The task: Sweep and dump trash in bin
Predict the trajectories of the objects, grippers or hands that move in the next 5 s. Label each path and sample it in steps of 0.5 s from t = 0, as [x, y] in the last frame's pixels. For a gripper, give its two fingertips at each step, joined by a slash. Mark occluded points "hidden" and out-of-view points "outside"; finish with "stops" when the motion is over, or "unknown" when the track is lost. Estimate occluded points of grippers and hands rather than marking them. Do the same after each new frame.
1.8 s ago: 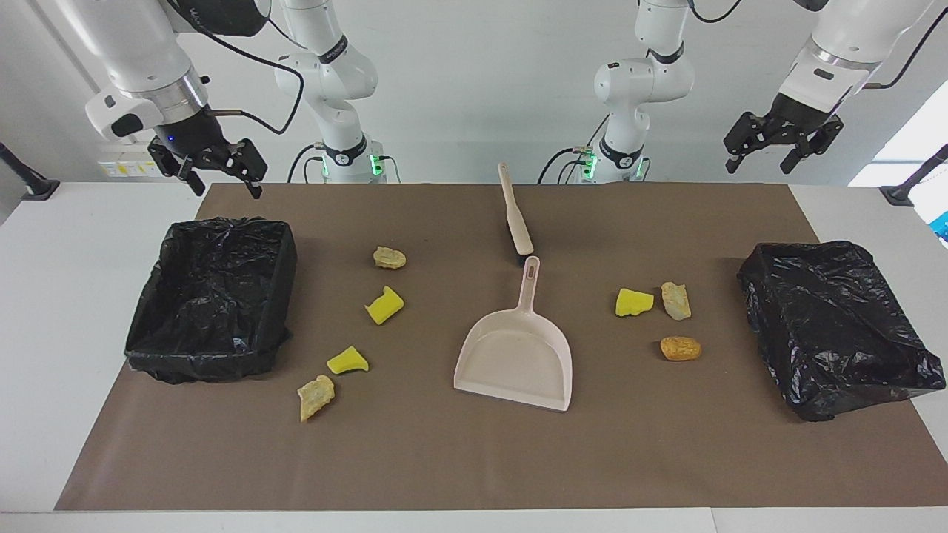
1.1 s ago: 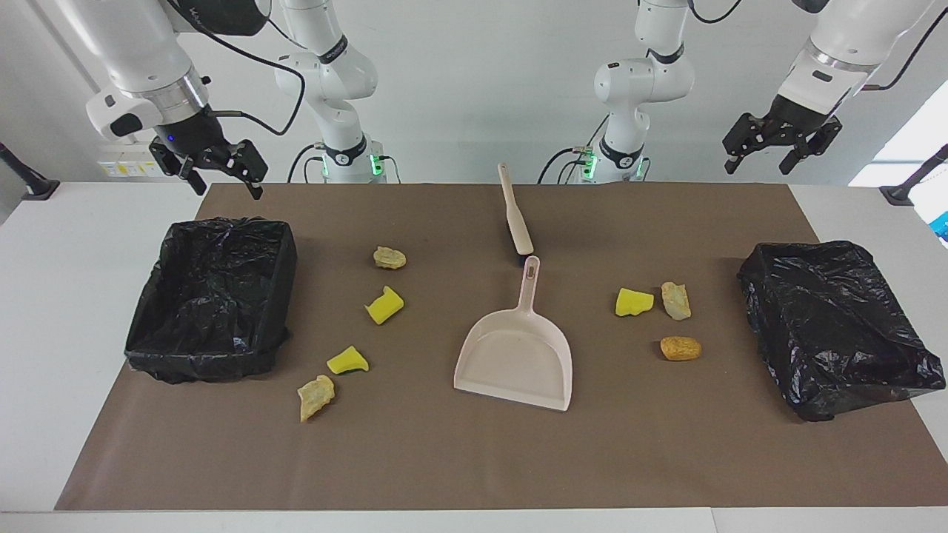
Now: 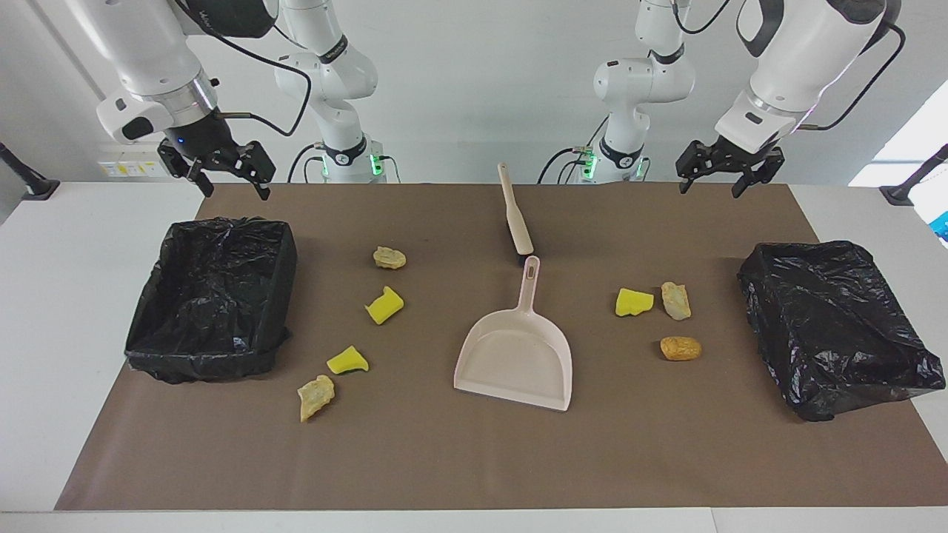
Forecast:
beige hand brush: [515, 215] [515, 215] [515, 215] [515, 215] [515, 215] [515, 215] [515, 215] [515, 215] [515, 215] [515, 215] [537, 226]
robot's left gripper: [686, 190]/[735, 193] [675, 194]/[723, 198] [668, 196]/[715, 199] [642, 192]/[689, 193] [600, 182]/[643, 180] [565, 183]/[605, 177] [524, 184]/[560, 178] [493, 195]/[527, 190] [488, 200]/[521, 195] [493, 201]/[517, 197] [522, 204]/[531, 203]
robot's right gripper: [212, 193]/[264, 197] [235, 217]/[287, 218] [278, 254]/[330, 252] [296, 268]/[346, 267] [296, 271]/[346, 269] [301, 271]/[351, 269] stops

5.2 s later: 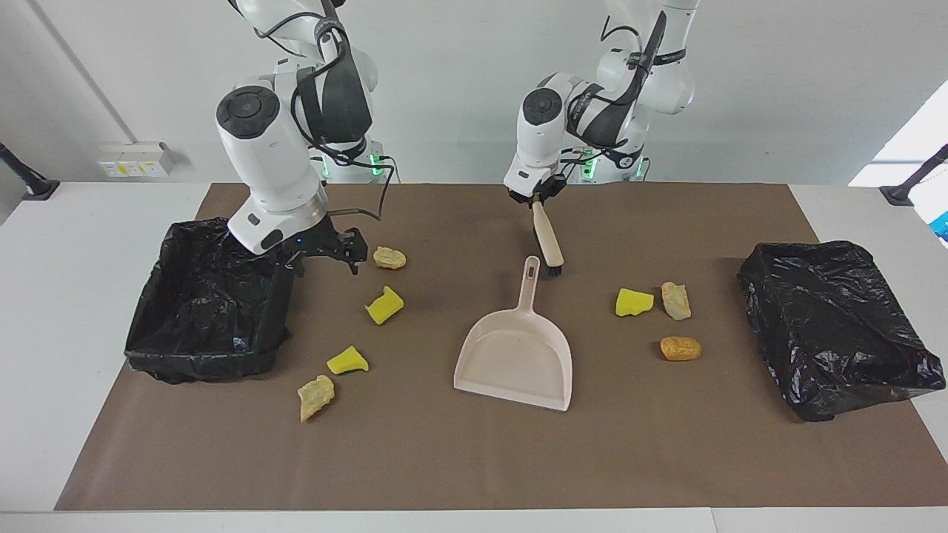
beige hand brush: [545, 231] [632, 247] [714, 269] [715, 276] [700, 283] [696, 283] [696, 283] [694, 283] [656, 281] [679, 287] [710, 304]
pale pink dustpan: [514, 346] [514, 346] [514, 346] [514, 346] [514, 346] [514, 346] [517, 346] [527, 348] [529, 342] [510, 329] [507, 307]
yellow sponge piece: [634, 302] [634, 302] [634, 302] [634, 302] [634, 302] [634, 302] [634, 302] [634, 302] [606, 306] stops
beige bread scrap: [675, 301] [675, 301] [675, 301] [675, 301] [675, 301] [673, 302] [673, 302] [672, 302] [636, 303] stops
robot's left gripper: [530, 206]/[540, 204] [612, 221]/[622, 219] [694, 242]/[705, 241] [693, 251]/[703, 249] [679, 259]/[689, 257] [673, 259]/[683, 257] [673, 259]/[683, 257] [672, 259]/[682, 257] [639, 258]/[650, 256] [652, 259]/[663, 256] [693, 284]/[703, 281]
robot's right gripper: [304, 273]/[353, 271] [321, 282]/[370, 281] [414, 280]/[460, 284] [482, 274]/[523, 282] [505, 277]/[546, 284] [509, 283]/[541, 288] [516, 289]/[530, 291] [510, 291]/[524, 291] [482, 286]/[495, 280] [450, 292]/[458, 282] [454, 284]/[456, 272]

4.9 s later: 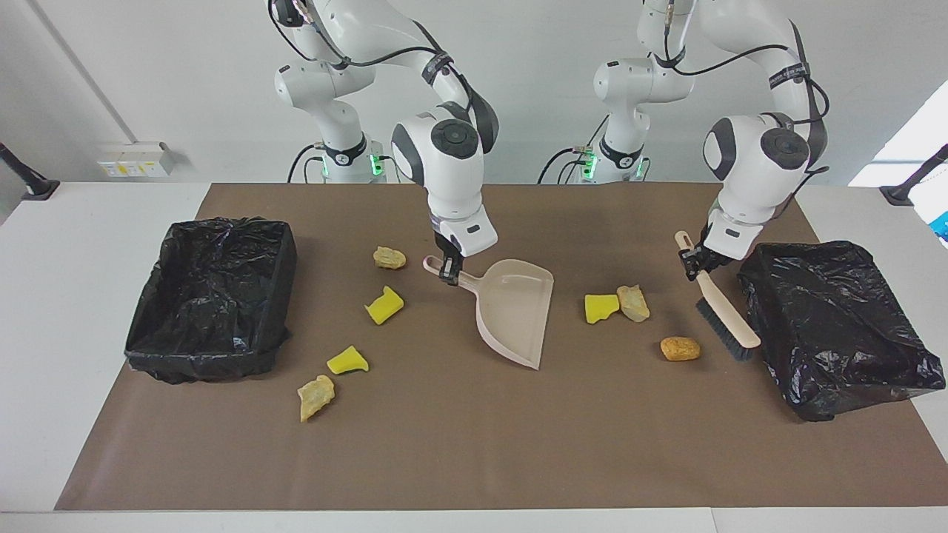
beige hand brush: [720, 302] [682, 309] [637, 304] [595, 284] [591, 267] [635, 259] [621, 262] [577, 256] [584, 258] [620, 258] [653, 254]
pale pink dustpan: [505, 309] [512, 301] [515, 296] [515, 296] [515, 296] [515, 296] [515, 298] [517, 298] [516, 302] [502, 309] [448, 311]
yellow sponge piece: [601, 306] [600, 306] [590, 301] [556, 290] [524, 285] [521, 284] [523, 286] [515, 289] [512, 295] [498, 301] [446, 303]
beige bread scrap: [633, 302] [631, 302] [622, 295] [610, 283] [608, 285] [606, 286] [600, 286] [558, 289] [547, 294] [535, 300] [485, 301]
orange-brown bread roll: [680, 348] [657, 345] [621, 335] [577, 317] [553, 305] [544, 303] [546, 304] [535, 316] [530, 325] [516, 334] [464, 339]
robot's left gripper: [691, 278]/[701, 275] [669, 294]/[680, 292] [618, 278]/[629, 277] [574, 262]/[584, 262] [564, 234]/[574, 234] [618, 234]/[628, 233] [602, 239]/[611, 237] [554, 234]/[564, 234] [550, 232]/[560, 231] [605, 231]/[615, 230] [640, 224]/[651, 224]
robot's right gripper: [453, 284]/[456, 273] [464, 282]/[465, 271] [466, 283]/[467, 271] [465, 284]/[466, 272] [465, 284]/[466, 272] [465, 284]/[466, 272] [466, 285]/[467, 274] [467, 285]/[468, 273] [469, 292]/[470, 280] [453, 303]/[454, 291] [388, 304]/[390, 291]

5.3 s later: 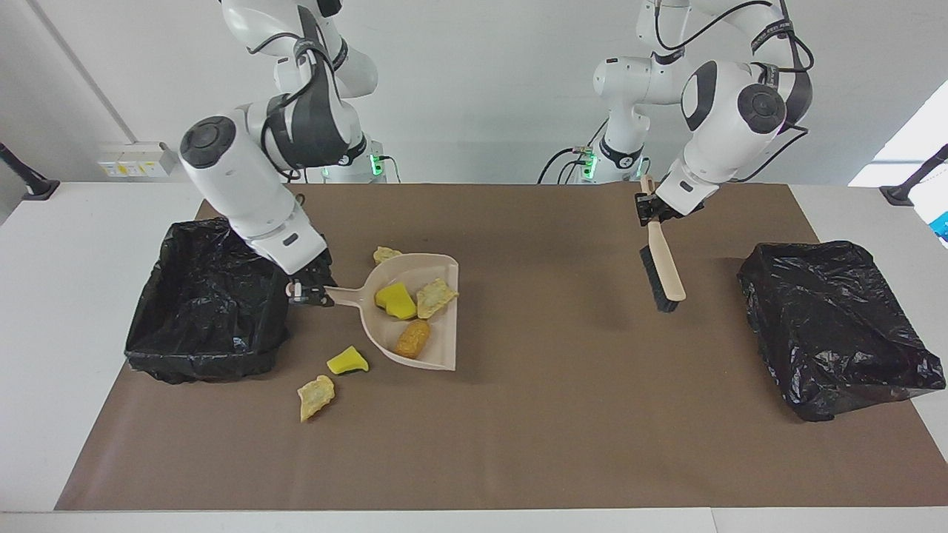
beige hand brush: [661, 253] [590, 241] [529, 238] [507, 242] [499, 239] stops
pale pink dustpan: [396, 308] [292, 292] [199, 275] [151, 263] [137, 240] [164, 232] [242, 277] [333, 333] [428, 366] [493, 366] [503, 369]
yellow sponge piece: [396, 301] [290, 286] [202, 270] [165, 260] [208, 266] [223, 269] stops
beige bread scrap: [436, 298] [330, 281] [247, 267] [233, 280] [251, 296] stops
orange-brown bread roll: [412, 339] [307, 322] [219, 305] [179, 299] [195, 313] [201, 317] stops
robot's left gripper: [643, 223]/[654, 223] [572, 211]/[582, 210] [507, 214]/[517, 214] [496, 218]/[506, 218] [489, 216]/[498, 216] [488, 217]/[499, 217] [483, 220]/[517, 218] [562, 251]/[598, 244] [644, 249]/[682, 245] [690, 228]/[732, 222] [707, 185]/[754, 181]
robot's right gripper: [326, 304]/[329, 290] [219, 298]/[222, 284] [113, 272]/[118, 259] [69, 244]/[74, 230] [58, 218]/[64, 203] [75, 193]/[82, 178] [172, 231]/[182, 218] [268, 272]/[284, 263] [393, 299]/[408, 294] [489, 302]/[504, 301] [492, 311]/[507, 311]

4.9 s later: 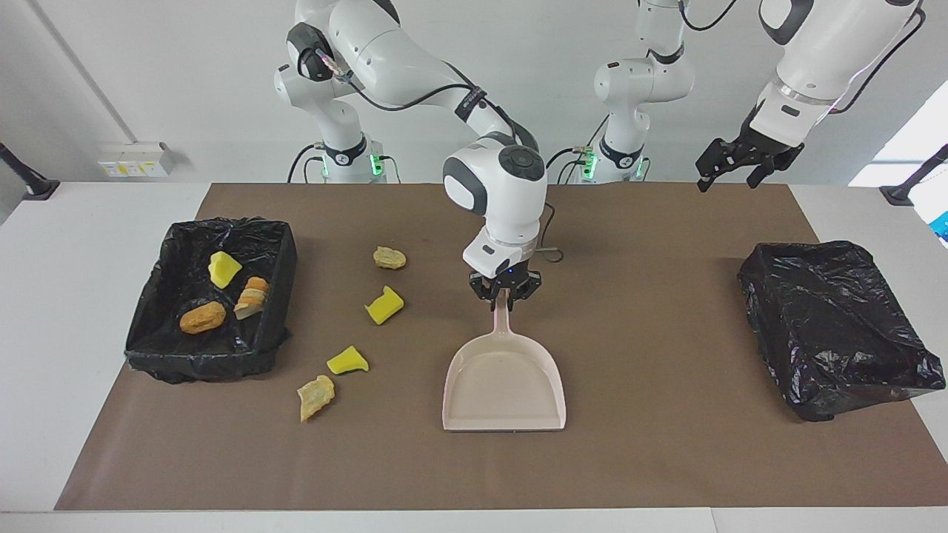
beige hand brush: [498, 238] [498, 238] [498, 238] [498, 238] [498, 238] [498, 238] [490, 234] [443, 243] [361, 283] [310, 341] [317, 352]
robot's left gripper: [704, 190]/[749, 186] [709, 173]/[757, 171] [716, 172]/[764, 170] [718, 174]/[767, 173] [724, 180]/[774, 179] stops
robot's right gripper: [493, 309]/[508, 309] [484, 300]/[523, 301] [482, 234]/[523, 237] [476, 204]/[513, 206] [479, 204]/[507, 205] [485, 206]/[501, 206] [489, 202]/[499, 203] [439, 200]/[450, 200] [352, 239]/[364, 240] [290, 302]/[303, 301] [290, 309]/[302, 307]

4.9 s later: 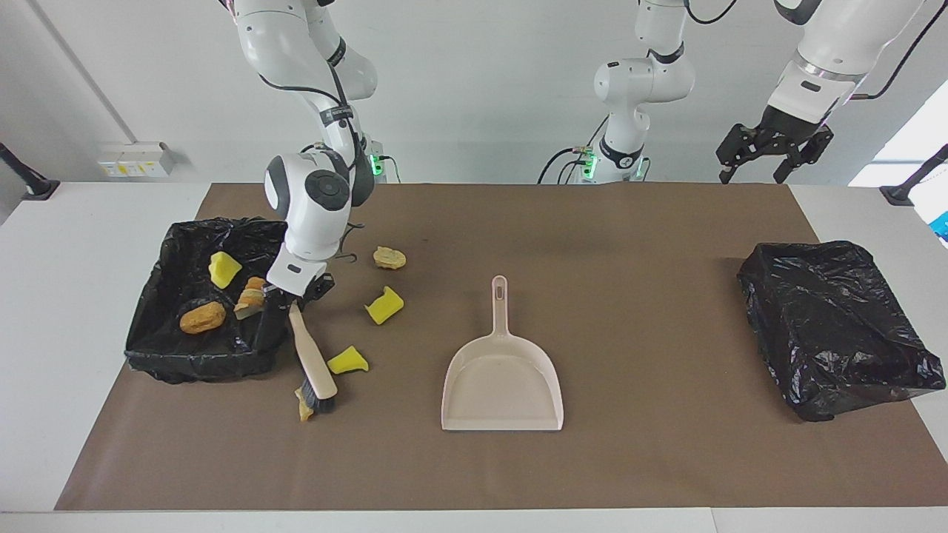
beige hand brush: [311, 357] [360, 317] [355, 299] [342, 302] stops
yellow sponge piece: [385, 305] [387, 303] [398, 287] stops
yellow sponge piece: [348, 361] [392, 339] [407, 329] stops
beige bread scrap: [313, 398] [360, 354] [382, 332] stops
robot's right gripper: [286, 312]/[298, 310] [333, 273]/[344, 268] [324, 256]/[335, 252] [320, 258]/[332, 255] [328, 262]/[340, 260] stops

